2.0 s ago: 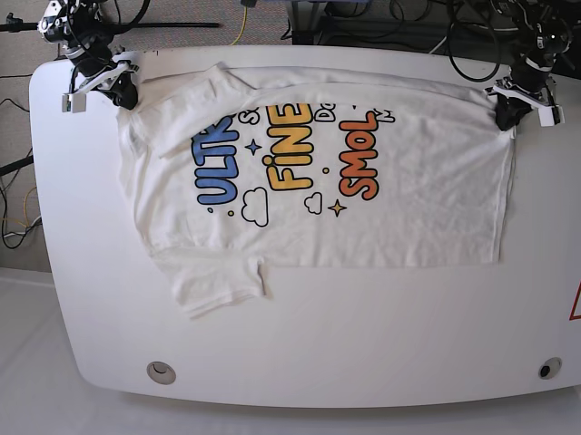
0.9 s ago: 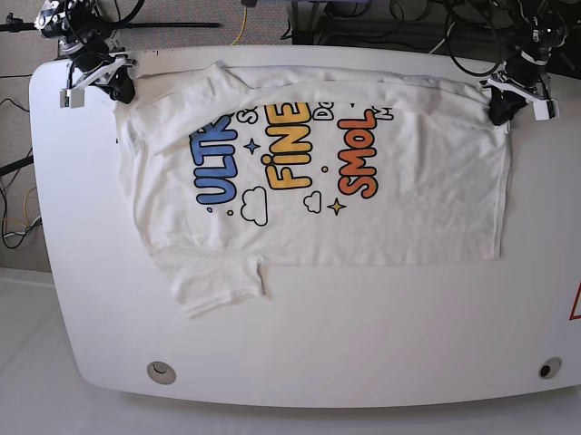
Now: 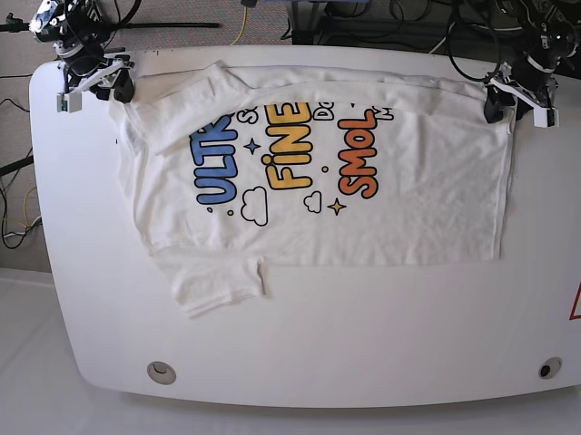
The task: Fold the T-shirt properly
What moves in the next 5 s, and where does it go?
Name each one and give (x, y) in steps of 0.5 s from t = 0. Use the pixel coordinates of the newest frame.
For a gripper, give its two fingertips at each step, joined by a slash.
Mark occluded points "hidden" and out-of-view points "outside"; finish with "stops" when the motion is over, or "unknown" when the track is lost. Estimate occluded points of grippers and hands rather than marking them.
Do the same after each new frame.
robot's left gripper: (511, 113)/(494, 115) (515, 115)/(494, 118) (517, 129)/(496, 132) (544, 144)/(521, 147) (547, 128)/(523, 129) (556, 153)/(531, 154) (555, 184)/(531, 186) (525, 249)/(499, 246) (526, 272)/(500, 272) (532, 292)/(507, 293) (520, 284)/(494, 285)
robot's right gripper: (130, 102)/(114, 100) (138, 109)/(120, 109) (139, 119)/(120, 119) (135, 123)/(114, 124) (134, 127)/(112, 131) (130, 158)/(105, 162) (136, 190)/(111, 193) (147, 213)/(123, 215) (153, 228)/(130, 228) (153, 255)/(132, 253) (165, 249)/(144, 247)

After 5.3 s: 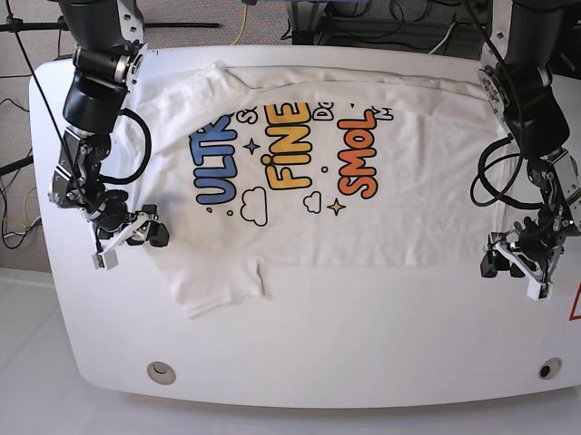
robot's left gripper: (513, 276)/(488, 276) (510, 265)/(485, 266) (494, 258)/(469, 257) (501, 262)/(476, 263) (500, 259)/(475, 260) (500, 260)/(474, 261) (499, 262)/(473, 263) (499, 260)/(473, 261) (499, 260)/(474, 261) (502, 264)/(476, 265) (504, 265)/(478, 266)
robot's right gripper: (165, 246)/(145, 245) (168, 242)/(148, 240) (168, 243)/(149, 241) (169, 242)/(149, 240) (169, 241)/(149, 239) (169, 241)/(149, 239) (170, 239)/(150, 237) stops

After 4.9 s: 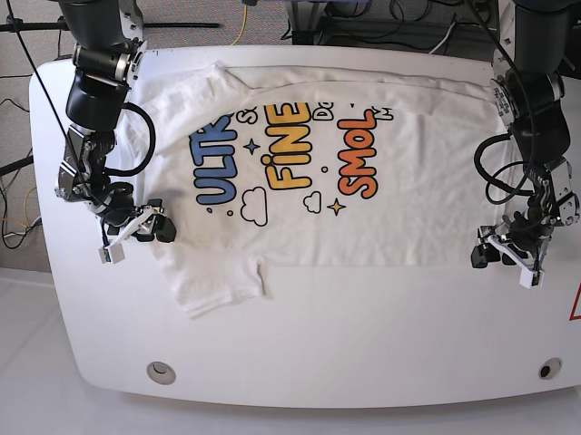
robot's left gripper: (505, 266)/(478, 268) (504, 258)/(478, 260) (506, 255)/(479, 258) (507, 253)/(479, 256) (500, 253)/(484, 254) (496, 251)/(482, 252) (493, 253)/(484, 254) (480, 251)/(478, 251) stops

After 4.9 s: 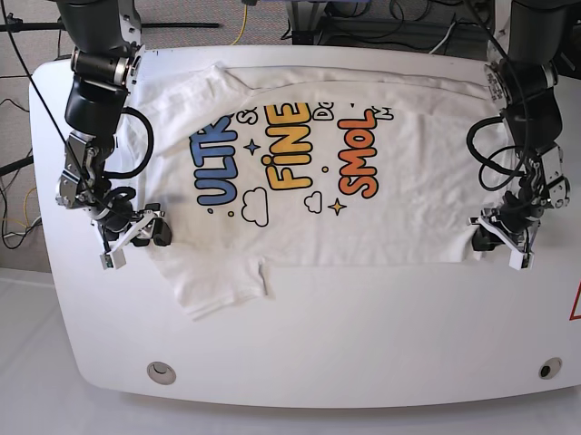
white printed T-shirt: (307, 172) (307, 172) (307, 172) (308, 172) (311, 171) (314, 171) (317, 171) (317, 171) (315, 173) (316, 184) (318, 194)
robot's left gripper: (482, 249)/(479, 249) (485, 248)/(477, 247) (486, 249)/(478, 249) (484, 248)/(483, 248) (494, 247)/(493, 246) (501, 244)/(500, 244) (502, 237)/(501, 237) (506, 240)/(505, 240) (501, 239)/(500, 239) (506, 254)/(505, 254) (516, 270)/(515, 270)
robot's right gripper: (169, 243)/(150, 243) (170, 242)/(154, 242) (165, 239)/(163, 239) (165, 238)/(163, 238) (166, 237)/(162, 238) (165, 240)/(163, 240) (162, 242)/(161, 242) (161, 245)/(160, 246) (150, 261)/(149, 261) (142, 260)/(141, 260) (139, 272)/(138, 273)

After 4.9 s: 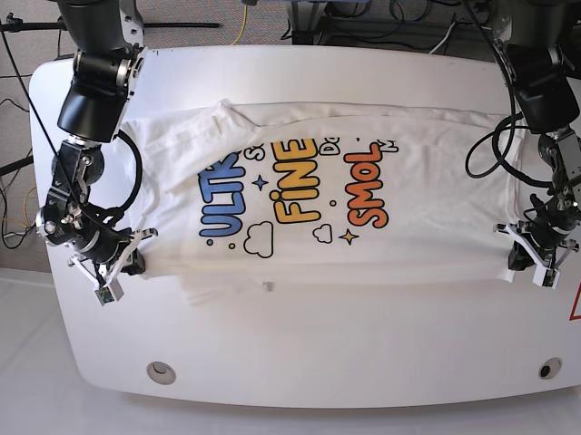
white printed T-shirt: (318, 196) (318, 186) (315, 172) (313, 161) (310, 156) (308, 151) stops
robot's left gripper: (515, 270)/(514, 270) (519, 262)/(518, 261) (514, 236)/(513, 236) (511, 198)/(510, 197) (509, 188)/(508, 188) (504, 176)/(503, 176) (515, 170)/(496, 162) (527, 196)/(489, 180) (531, 231)/(489, 213) (530, 233)/(488, 214) (525, 234)/(483, 214)
robot's right gripper: (140, 270)/(138, 271) (127, 250)/(126, 250) (123, 219)/(122, 219) (130, 188)/(129, 189) (132, 166)/(131, 167) (130, 163)/(129, 164) (144, 157)/(120, 167) (146, 162)/(117, 174) (139, 197)/(107, 209) (146, 215)/(115, 227) (174, 233)/(145, 241)

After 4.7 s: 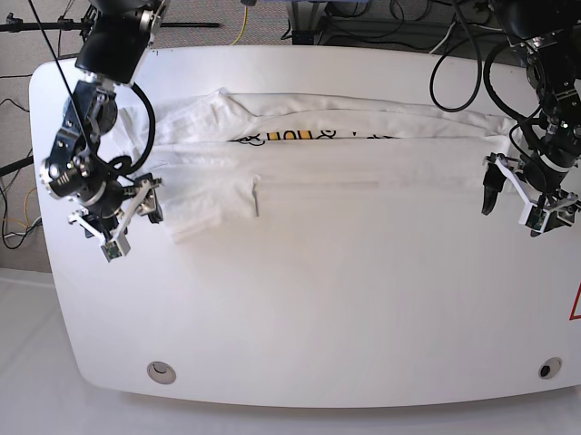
robot's left gripper: (530, 234)/(488, 214) (520, 233)/(478, 212) (516, 230)/(475, 208) (515, 230)/(474, 208) (513, 227)/(472, 205) (514, 227)/(472, 205) (513, 224)/(472, 202) (512, 221)/(471, 199) (512, 219)/(471, 197) (511, 218)/(471, 195) (511, 214)/(470, 192)
robot's right gripper: (154, 218)/(124, 229) (181, 242)/(153, 248) (189, 246)/(163, 251) (196, 239)/(170, 243) (192, 237)/(178, 239) (200, 237)/(178, 241) (199, 235)/(190, 237) (199, 221)/(198, 222) (208, 183)/(207, 184) (215, 155)/(213, 156) (217, 129)/(215, 130)

